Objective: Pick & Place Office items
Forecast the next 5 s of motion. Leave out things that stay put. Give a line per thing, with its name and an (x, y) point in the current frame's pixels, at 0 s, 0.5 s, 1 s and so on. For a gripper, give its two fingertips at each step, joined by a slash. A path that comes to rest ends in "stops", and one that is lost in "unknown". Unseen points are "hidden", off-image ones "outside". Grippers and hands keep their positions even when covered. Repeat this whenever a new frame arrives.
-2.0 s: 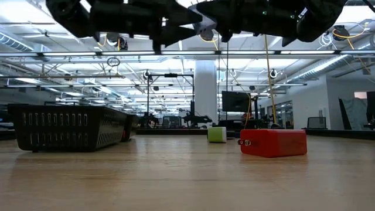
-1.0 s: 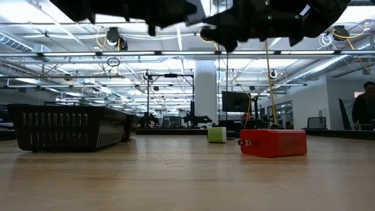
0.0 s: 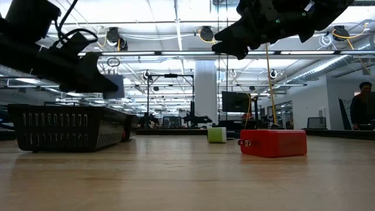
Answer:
grey charger block: (113, 86) (113, 99) (120, 105) (132, 112) hidden hidden hidden hidden hidden hidden hidden
green and white charger: (217, 135) (217, 135) (217, 135) (217, 135) (217, 135) (217, 135) (217, 135) (217, 135) (217, 135) (216, 134) (209, 104)
robot's left gripper: (114, 89)/(117, 88) (114, 100)/(118, 99) (118, 108)/(122, 107) (132, 116)/(137, 116) (131, 116)/(142, 116) (133, 100)/(146, 97) (132, 76)/(144, 67) (132, 77)/(145, 66) (132, 78)/(145, 67) (132, 81)/(144, 70) (141, 76)/(149, 53)
robot's right gripper: (218, 38)/(214, 48) (220, 45)/(219, 52) (220, 44)/(219, 52) (220, 44)/(219, 52) (220, 45)/(219, 53) (221, 49)/(220, 56) (249, 99)/(249, 99) (248, 99)/(244, 102) (227, 126)/(226, 125) (223, 132)/(223, 131) (213, 95)/(213, 93)

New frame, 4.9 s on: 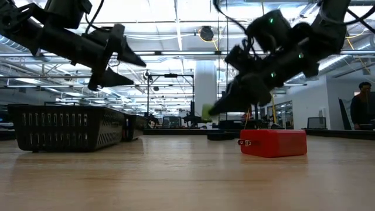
green and white charger: (210, 113) (204, 66) (204, 60) (203, 59) (203, 58) (199, 58) (176, 47) (146, 67) (116, 96) hidden hidden
robot's left gripper: (135, 82)/(146, 64) (151, 67)/(158, 39) (191, 66)/(200, 36) (196, 72)/(206, 43) (197, 70)/(204, 51) (199, 64)/(203, 54) (182, 45)/(186, 38) (144, 66)/(149, 61) (115, 95)/(121, 91) (101, 105)/(107, 102) (100, 110)/(109, 107)
robot's right gripper: (216, 110)/(215, 109) (208, 68)/(208, 65) (207, 64)/(207, 59) (206, 61)/(206, 57) (206, 62)/(206, 57) (206, 62)/(206, 57) (212, 66)/(216, 63) (221, 70)/(225, 67) stops

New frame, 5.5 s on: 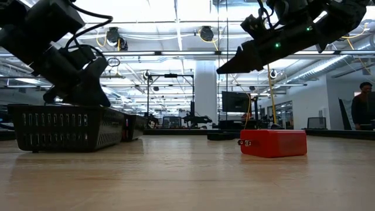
flat blue box: hidden hidden hidden hidden hidden hidden (239, 121) (229, 105) (220, 89) (211, 76) (181, 61)
robot's left gripper: (102, 109)/(110, 106) (115, 95)/(122, 91) (130, 82)/(137, 77) (137, 85)/(146, 77) (138, 92)/(149, 81) (142, 85)/(152, 75) (149, 76)/(157, 62) (173, 79)/(180, 61) (205, 81)/(213, 62) (209, 74)/(210, 69) (187, 61)/(188, 57)
robot's right gripper: (221, 70)/(226, 69) (220, 66)/(221, 69) (231, 86)/(232, 89) (260, 119)/(263, 116) (269, 131)/(270, 129) (266, 132)/(267, 130) (241, 109)/(241, 106) (221, 81)/(220, 78) (221, 80)/(220, 77) (221, 80)/(220, 76) (225, 85)/(227, 83)

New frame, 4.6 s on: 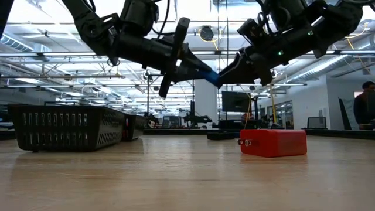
flat blue box: (211, 77) (174, 57) (94, 81) (78, 117) (68, 136) (66, 139) stops
slim dark navy case: (238, 134) (238, 134) (238, 134) (238, 134) (238, 134) (238, 134) (238, 134) (231, 119) (223, 100) (219, 87) (215, 76)
robot's left gripper: (208, 75)/(210, 71) (173, 54)/(173, 50) (96, 78)/(96, 75) (82, 105)/(85, 100) (99, 89)/(102, 80) (141, 22)/(136, 7) (144, 60)/(143, 49) (145, 65)/(145, 54) (145, 65)/(147, 54) (173, 74)/(179, 55) (206, 84)/(215, 67)
robot's right gripper: (221, 81)/(220, 77) (228, 89)/(230, 87) (230, 91)/(232, 89) (230, 91)/(232, 89) (231, 93)/(234, 91) (241, 122)/(244, 120) (241, 137)/(244, 134) (243, 138)/(244, 136) (223, 91)/(223, 91) (218, 78)/(217, 75) (218, 77)/(217, 74)

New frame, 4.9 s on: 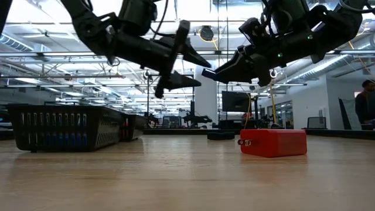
slim dark navy case: (215, 76) (216, 77) (216, 78) (211, 74) (194, 59) (168, 49) (138, 64) (112, 80) (108, 88) (117, 83) (112, 70)
robot's left gripper: (201, 84)/(210, 67) (212, 81)/(220, 63) (212, 82)/(218, 69) (212, 80)/(214, 77) (189, 67)/(191, 63) (165, 45)/(166, 41) (135, 62)/(136, 59) (109, 83)/(112, 81) (100, 92)/(104, 91) (127, 80)/(128, 78) (132, 69)/(132, 65)
robot's right gripper: (218, 77)/(217, 74) (218, 78)/(218, 75) (219, 79)/(218, 75) (218, 77)/(218, 74) (224, 68)/(225, 68) (228, 72)/(230, 72) (229, 75)/(231, 75) stops

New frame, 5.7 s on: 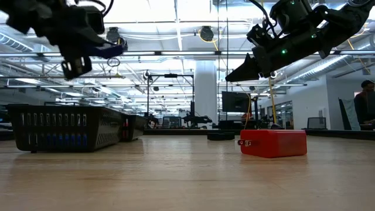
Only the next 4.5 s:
robot's left gripper: (102, 52)/(101, 46) (73, 87)/(72, 82) (78, 99)/(76, 88) (96, 88)/(95, 69) (118, 49)/(117, 36) (127, 32)/(126, 23) (127, 43)/(127, 33) (126, 46)/(127, 38) stops
robot's right gripper: (230, 77)/(232, 77) (230, 77)/(232, 77) (230, 77)/(232, 77) (230, 77)/(232, 77) (228, 80)/(230, 79) (219, 119)/(220, 118) (228, 133)/(226, 135) (226, 120)/(224, 126) (238, 136)/(231, 131) (230, 131)/(226, 124)

